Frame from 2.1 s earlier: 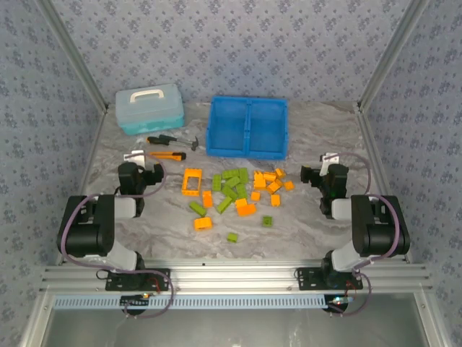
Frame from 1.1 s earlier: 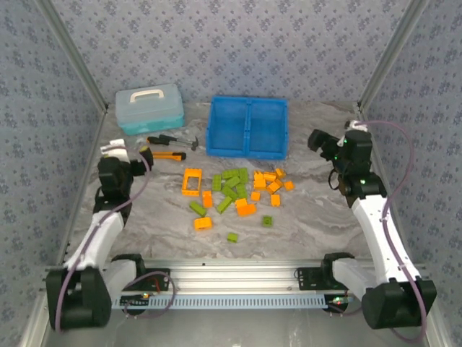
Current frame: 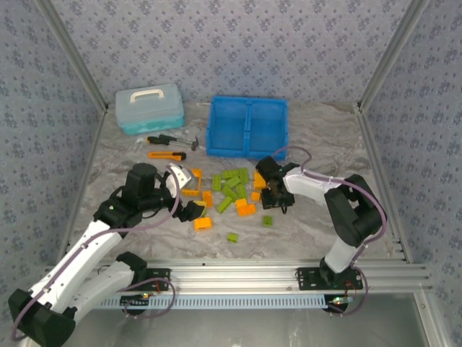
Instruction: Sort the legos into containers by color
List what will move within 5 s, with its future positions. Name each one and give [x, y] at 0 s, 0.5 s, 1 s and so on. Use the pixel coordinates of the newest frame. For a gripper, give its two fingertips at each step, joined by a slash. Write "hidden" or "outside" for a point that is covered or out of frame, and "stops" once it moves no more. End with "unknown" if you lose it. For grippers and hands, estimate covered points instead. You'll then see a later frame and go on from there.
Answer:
small orange lego brick: hidden hidden [269, 129] hidden [258, 140] [258, 140] [258, 140] [258, 140] hidden [257, 143] [257, 143]
orange lego window frame: [191, 182] [191, 182] [191, 182] [191, 182] [191, 182] [192, 180] [192, 176] [266, 115] [272, 132] [273, 135] [273, 137]
robot's left gripper: [189, 182]/[205, 203] [187, 179]/[204, 199] [181, 177]/[202, 195] [168, 184]/[193, 193] [171, 185]/[197, 184] [177, 180]/[199, 180] [184, 173]/[200, 172] [250, 116]/[268, 118] [260, 128]/[276, 131] [257, 112]/[280, 114] [206, 129]/[236, 136]
robot's right gripper: [269, 205]/[282, 203] [273, 182]/[279, 182] [263, 121]/[270, 121] [255, 128]/[268, 129] [257, 121]/[281, 123] [279, 165]/[307, 168] [284, 165]/[312, 170] [287, 164]/[315, 170] [295, 170]/[322, 177] [292, 174]/[319, 182] [252, 203]/[277, 202]

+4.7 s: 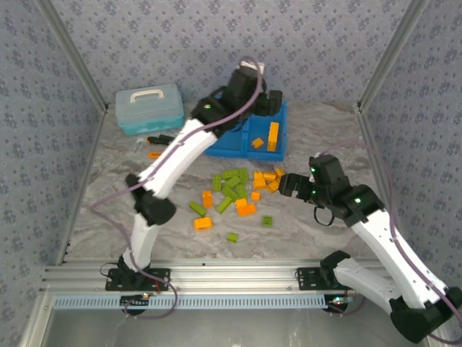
wide orange lego brick: [246, 210] [246, 210] hidden hidden [261, 125] [261, 127] stops
robot's left gripper: [247, 94]/[274, 97] [190, 161]/[218, 168] [175, 170]/[204, 173] [176, 170]/[204, 174] [190, 179]/[217, 184] [199, 188]/[224, 197] [215, 200]/[231, 209] [223, 205]/[230, 208] [232, 166]/[238, 168] [226, 111]/[232, 112] [223, 105]/[237, 107]
robot's right gripper: [284, 184]/[311, 190] [241, 214]/[265, 207] [236, 215]/[251, 208] [237, 178]/[253, 174] [258, 125]/[273, 125] [252, 111]/[273, 113] [269, 139]/[297, 140] [277, 147]/[305, 151] [284, 148]/[311, 153] [289, 151]/[316, 157] [288, 154]/[315, 160]

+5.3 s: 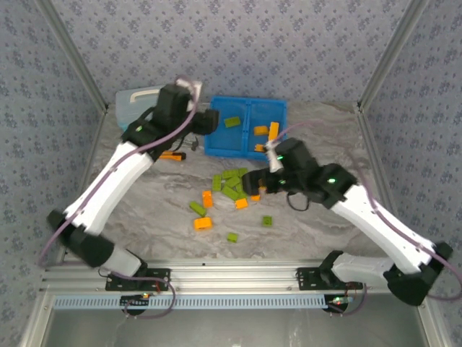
rounded orange lego brick: [203, 223] [203, 224] [203, 225] hidden hidden [265, 137] stops
long green lego brick: [198, 209] hidden hidden hidden [198, 209] [198, 209] [198, 207] [198, 205] [198, 202] [209, 181] [223, 154]
robot's left gripper: [191, 111]/[213, 115] [142, 175]/[171, 173] [142, 175]/[171, 174] [147, 177]/[175, 176] [159, 185]/[184, 182] [165, 201]/[189, 193] [177, 210]/[194, 203] [188, 206]/[201, 200] [193, 204]/[197, 202] [213, 121]/[217, 120] [219, 116]/[228, 113]
robot's right gripper: [245, 182]/[270, 176] [202, 225]/[225, 212] [193, 226]/[212, 218] [204, 201]/[219, 196] [256, 124]/[270, 125] [254, 120]/[276, 121] [257, 123]/[284, 124] [268, 146]/[296, 148] [263, 149]/[291, 150] [268, 156]/[296, 159] [277, 163]/[305, 167]

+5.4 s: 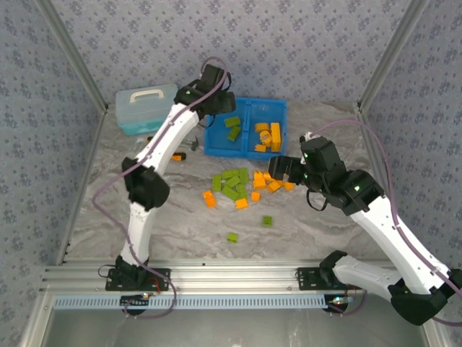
long green lego brick: [217, 182] [216, 183] [216, 183] [216, 184] hidden hidden [217, 139] stops
robot's left gripper: [215, 106]/[229, 104] [200, 178]/[215, 177] [209, 183]/[222, 182] [212, 182]/[219, 182] [216, 115]/[225, 114] [218, 126]/[227, 126] [215, 109]/[229, 108] [152, 147]/[175, 145] [137, 187]/[164, 181] [139, 189]/[167, 183] [151, 182]/[177, 178]
robot's right gripper: [275, 164]/[303, 167] [270, 164]/[299, 167] [272, 167]/[300, 170] [272, 167]/[300, 171] [272, 168]/[300, 171] [274, 173]/[302, 177] [267, 178]/[295, 180] [203, 207]/[228, 197] [199, 207]/[213, 200] [203, 204]/[211, 201] [230, 153]/[239, 151]

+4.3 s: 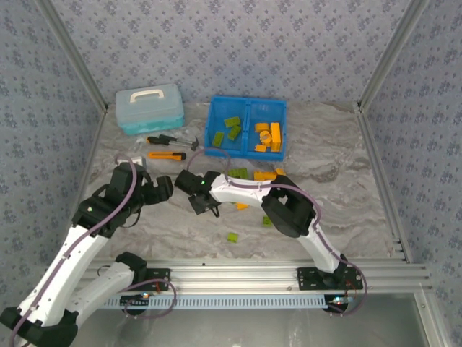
long green lego brick: hidden hidden hidden [230, 195] [230, 195] [229, 196] [228, 197] hidden hidden [227, 134] [227, 134]
robot's left gripper: [139, 189]/[166, 183] [144, 186]/[172, 181] [156, 183]/[180, 179] [168, 196]/[192, 191] [205, 197]/[228, 194] [219, 197]/[236, 193] [219, 200]/[226, 199] [221, 171]/[225, 170] [220, 113]/[223, 113] [218, 114]/[230, 114] [214, 167]/[230, 169]
robot's right gripper: [201, 206]/[212, 201] [208, 191]/[216, 187] [257, 123]/[265, 122] [254, 125]/[270, 124] [269, 141]/[296, 142] [285, 166]/[314, 170] [281, 168]/[310, 172] [280, 169]/[308, 172] [285, 171]/[313, 176] [286, 173]/[314, 178] [279, 172]/[307, 178]

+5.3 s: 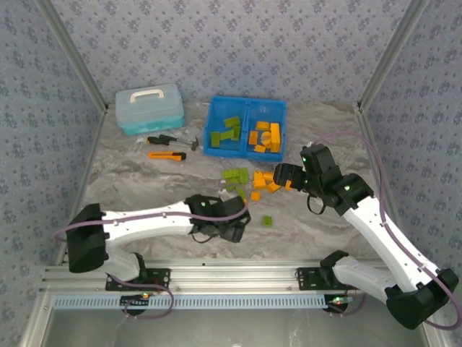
robot's left gripper: [213, 222]/[235, 229] [227, 236]/[241, 241] [231, 231]/[239, 234] [218, 130]/[226, 129] [220, 120]/[233, 119] [220, 122]/[238, 121] [179, 166]/[204, 168] [167, 180]/[195, 181] [169, 179]/[196, 180] [169, 184]/[196, 183] [174, 196]/[199, 193]
robot's right gripper: [280, 173]/[307, 179] [282, 175]/[309, 181] [282, 175]/[309, 181] [284, 176]/[311, 182] [287, 180]/[314, 186] [275, 184]/[302, 187] [236, 209]/[261, 202] [233, 207]/[248, 203] [236, 203]/[245, 200] [258, 127]/[268, 127] [253, 128]/[270, 127]

